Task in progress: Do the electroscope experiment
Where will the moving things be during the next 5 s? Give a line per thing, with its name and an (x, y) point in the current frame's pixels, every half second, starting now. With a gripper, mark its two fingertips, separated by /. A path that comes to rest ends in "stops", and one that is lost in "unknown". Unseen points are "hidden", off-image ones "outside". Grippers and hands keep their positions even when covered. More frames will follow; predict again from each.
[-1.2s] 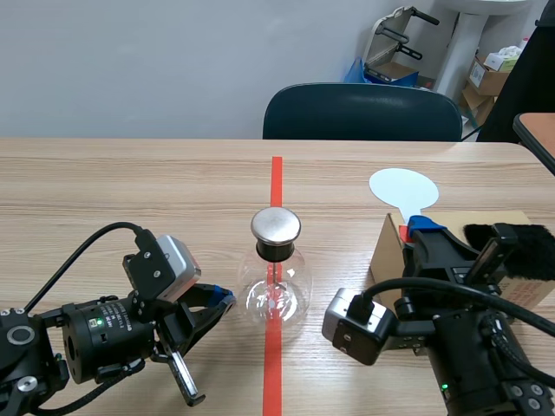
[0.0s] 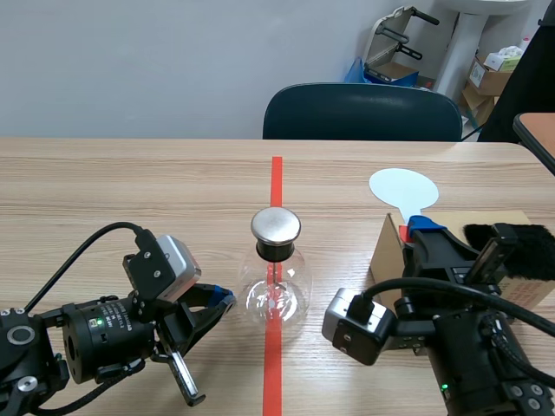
white paddle with red tape: (407, 200) (435, 224) (461, 238) (460, 258) (452, 269) stops
robot's left gripper: (233, 299)/(233, 299) (232, 301)/(232, 301) (226, 304)/(226, 304) (147, 231)/(183, 262) (80, 258)/(124, 286) (43, 284)/(90, 309) (49, 280)/(95, 306) (89, 314)/(119, 366) stops
robot's right gripper: (414, 231)/(414, 230) (424, 237)/(424, 235) (495, 275)/(496, 274) (473, 292)/(474, 291) (464, 300)/(464, 299) (464, 313)/(480, 282) (456, 326)/(490, 264) stops

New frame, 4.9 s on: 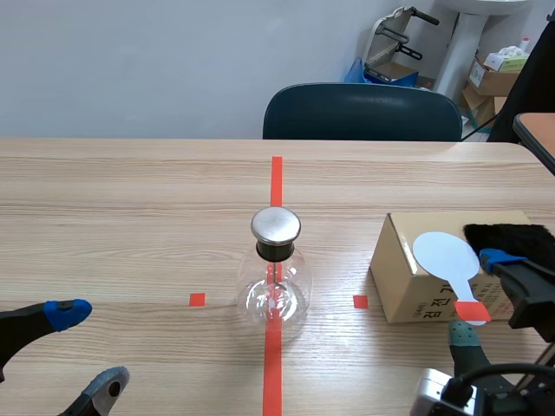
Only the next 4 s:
robot's left gripper: (89, 314)/(119, 366) (89, 314)/(119, 366) (90, 314)/(119, 366) (91, 317)/(121, 368) (91, 317)/(121, 368) (81, 283)/(119, 325) (11, 186)/(64, 201) (4, 244)/(61, 273) outside/(31, 314)
robot's right gripper: (456, 327)/(490, 264) (456, 327)/(490, 264) (456, 326)/(490, 264) (456, 326)/(490, 264) (456, 326)/(490, 264) (456, 326)/(490, 264) (466, 401)/(530, 320) (467, 209)/outside (393, 188)/(475, 127)

